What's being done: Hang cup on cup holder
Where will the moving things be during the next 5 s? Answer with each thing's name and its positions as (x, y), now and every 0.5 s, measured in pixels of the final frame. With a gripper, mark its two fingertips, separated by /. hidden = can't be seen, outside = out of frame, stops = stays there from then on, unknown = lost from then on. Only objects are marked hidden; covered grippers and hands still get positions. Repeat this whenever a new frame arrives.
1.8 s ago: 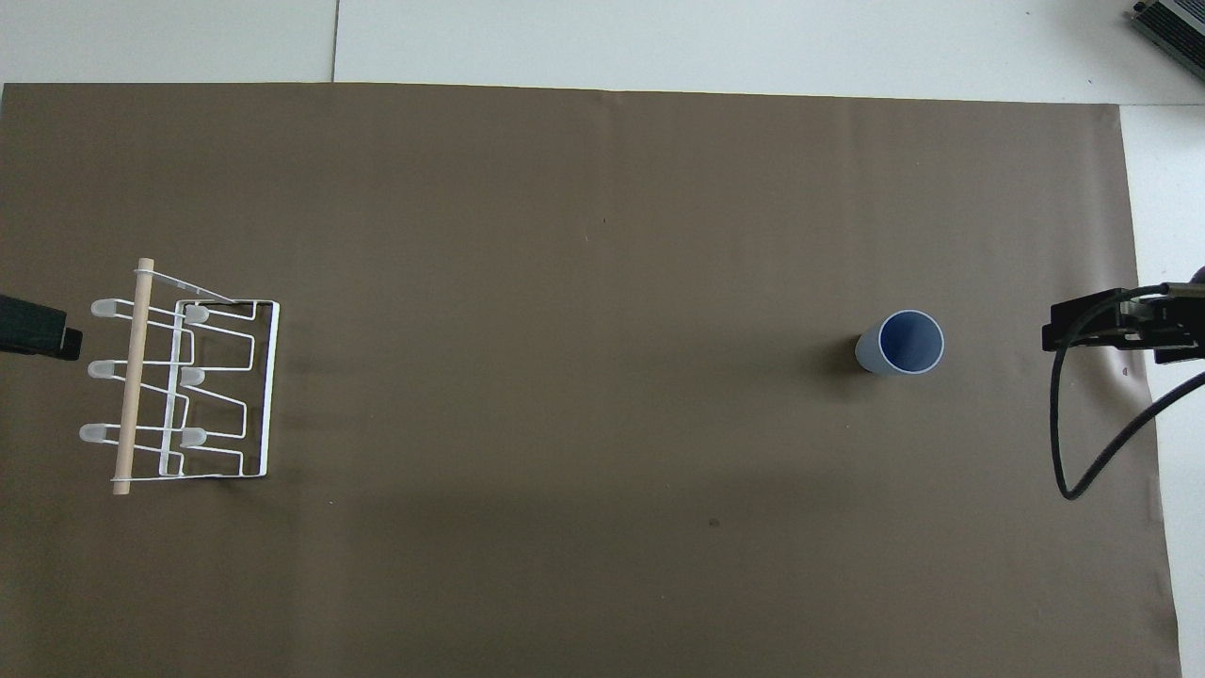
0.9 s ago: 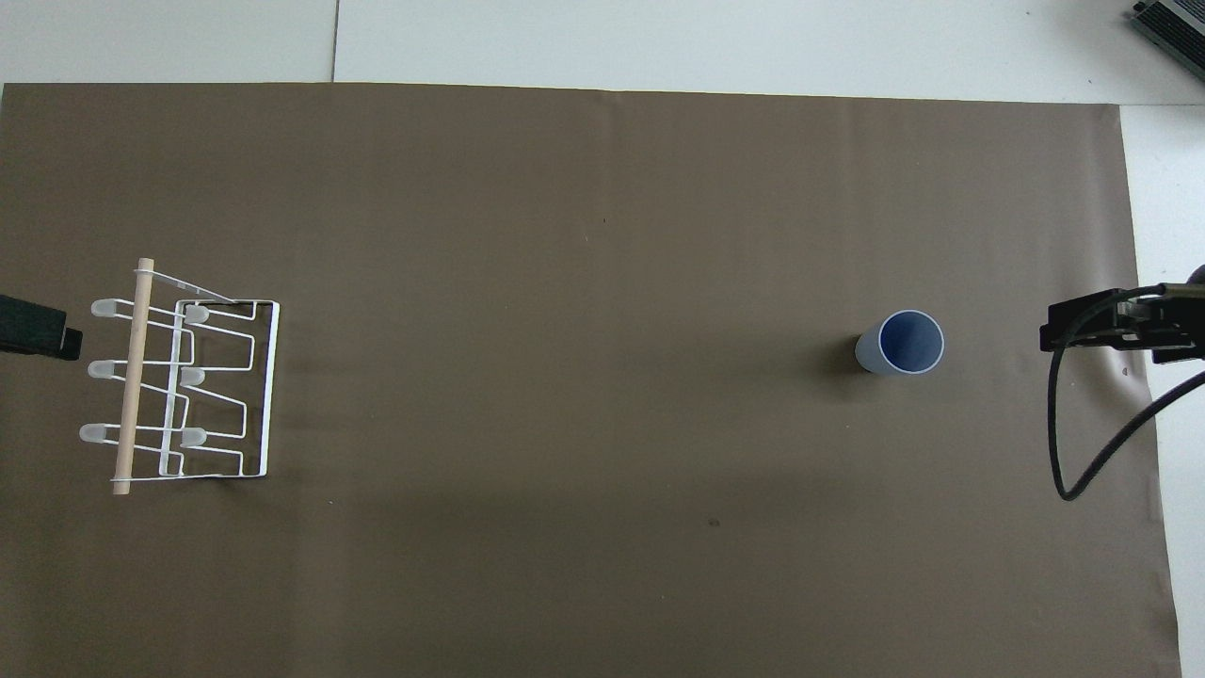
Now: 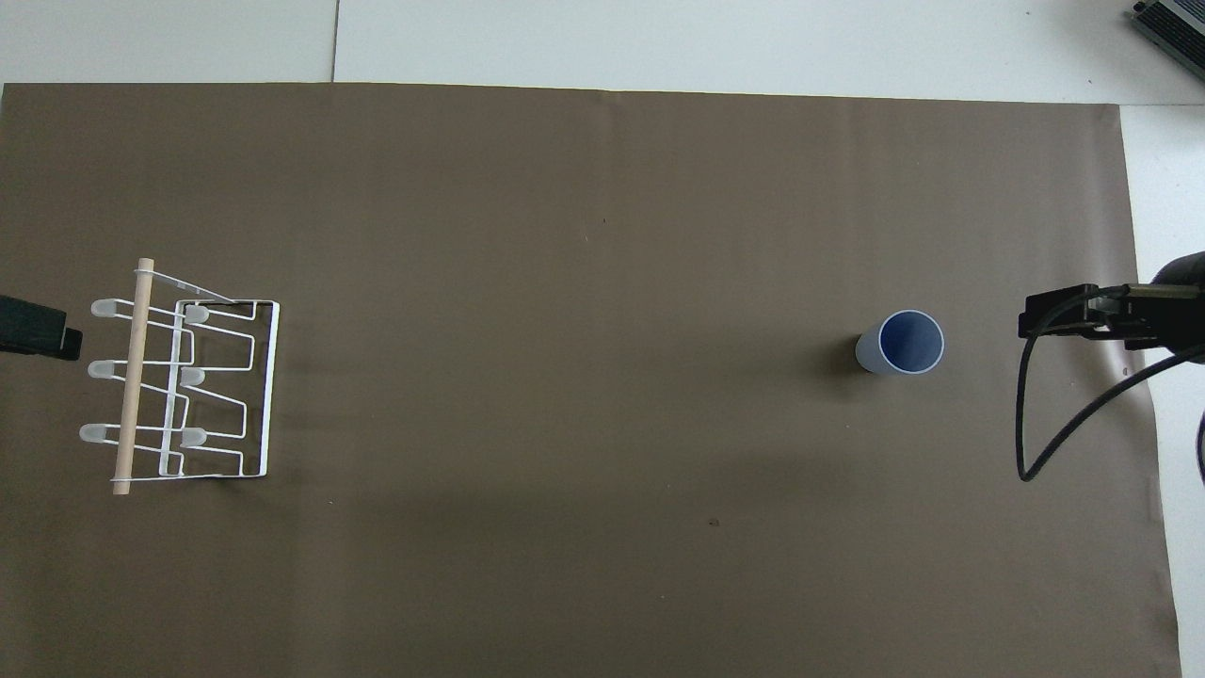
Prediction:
blue plastic cup: (900, 343) (900, 343) (900, 343) (900, 343) (900, 343) (900, 337) (873, 288) (790, 266) (696, 249) (581, 270) (516, 283)
robot's left gripper: (68, 344)/outside (68, 344)/outside (68, 344)/outside (68, 344)/outside (68, 344)/outside (65, 344)/outside (55, 346)/outside (36, 344)/outside (77, 338)/outside (128, 359)/(45, 305) (224, 371)/(163, 273)
robot's right gripper: (1124, 337)/(1024, 326) (1041, 336)/(957, 333) (1016, 339)/(943, 337) (998, 328)/(928, 335) (959, 330)/(912, 334) (935, 332)/(932, 332) (923, 288)/(920, 288) (845, 270)/(843, 269) (747, 266)/(746, 264) (620, 301)/(620, 299) (572, 307)/(572, 305)

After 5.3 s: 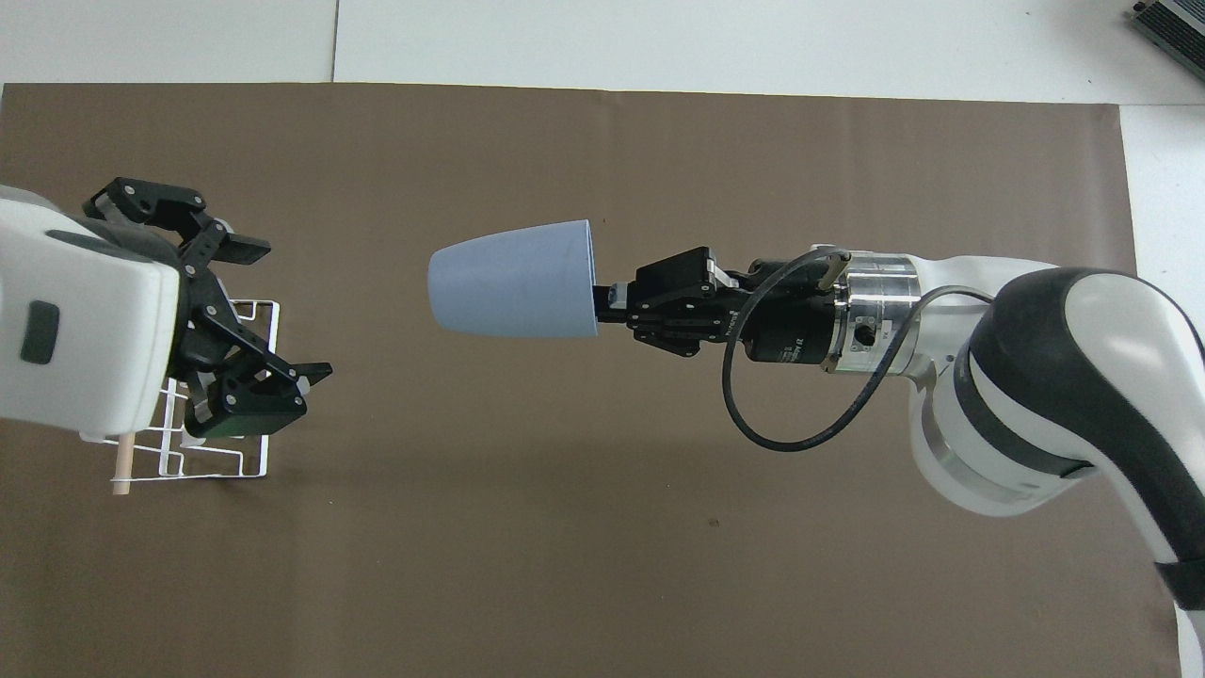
blue plastic cup: (516, 283) (518, 281) (523, 277) (525, 279) (530, 287) (538, 288) (556, 294) (576, 305) (576, 305) (541, 303) (399, 291)
robot's left gripper: (303, 366)/(247, 256) (410, 370)/(361, 252) (493, 353)/(443, 239) (524, 347)/(474, 235) (539, 352)/(484, 246) (560, 346)/(500, 241) (562, 341)/(505, 243) (590, 358)/(539, 273) (590, 358)/(539, 273) (565, 359)/(514, 281) (419, 338)/(365, 270)
robot's right gripper: (575, 306)/(575, 304) (577, 305)/(577, 303) (582, 302)/(582, 300) (582, 302)/(582, 300) (584, 310)/(584, 308) (589, 310)/(589, 308) (596, 306)/(596, 304) (594, 314)/(592, 294) (608, 317)/(606, 279) (724, 325)/(699, 293) (874, 315)/(817, 309)

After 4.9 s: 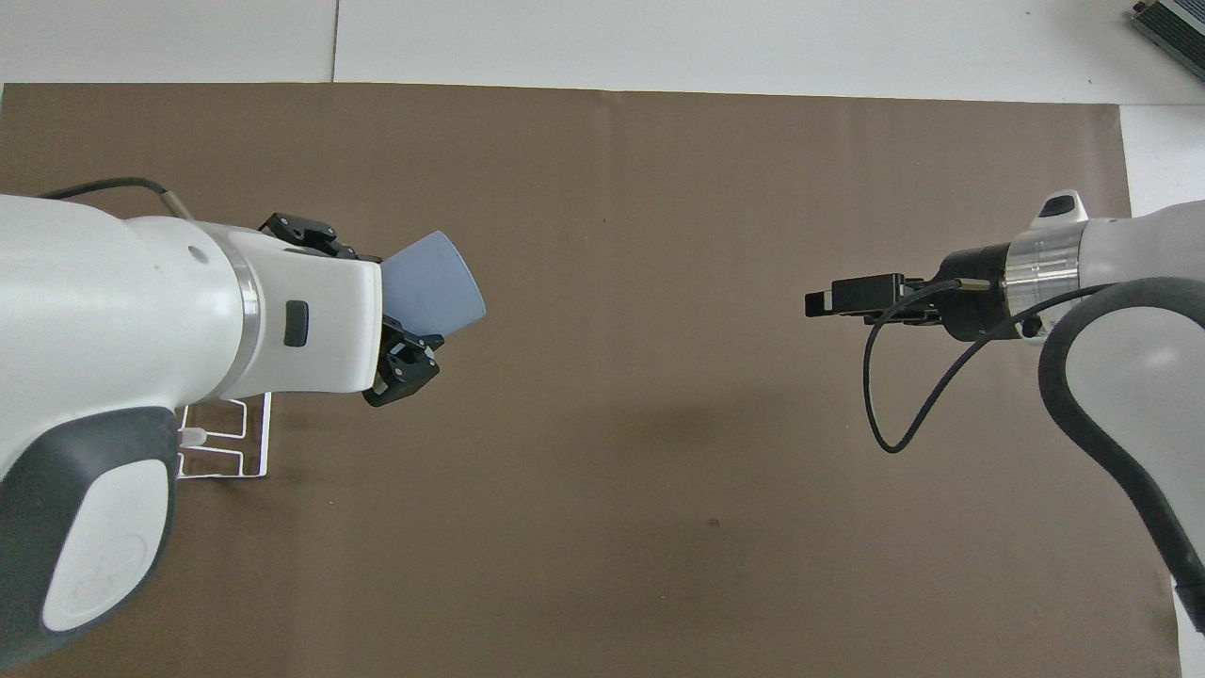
blue plastic cup: (422, 290) (281, 294) (247, 311) hidden (129, 281) (142, 289) (135, 297) (147, 296) hidden (227, 317) (222, 320)
robot's left gripper: (444, 342)/(391, 272) (286, 339)/(235, 269) (201, 367)/(173, 293) (144, 352)/(144, 276) (142, 324)/(152, 252) (158, 330)/(171, 261) (151, 337)/(163, 270) (158, 334)/(173, 268) (142, 330)/(162, 254) (135, 330)/(146, 246) (162, 335)/(129, 247)
robot's right gripper: (851, 315)/(799, 305) (973, 312)/(893, 315) (1062, 306)/(966, 296) (1151, 326)/(1047, 307) (1159, 341)/(1054, 321) stops

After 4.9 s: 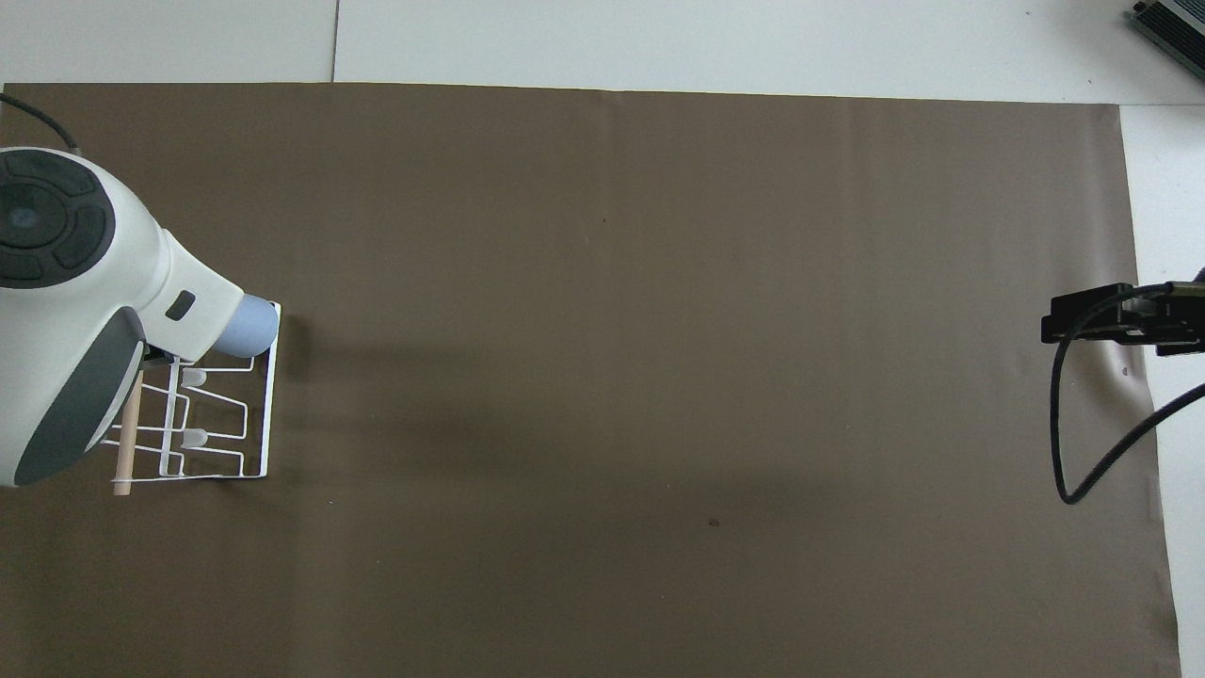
robot's left gripper: (156, 331)/(131, 242) (222, 347)/(142, 285) (268, 342)/(172, 311) (266, 337)/(168, 307) (235, 323)/(134, 299) (185, 323)/(80, 310) (180, 322)/(70, 309) (179, 325)/(69, 312) (158, 327)/(47, 318) (120, 325)/(7, 321) (105, 324)/outside

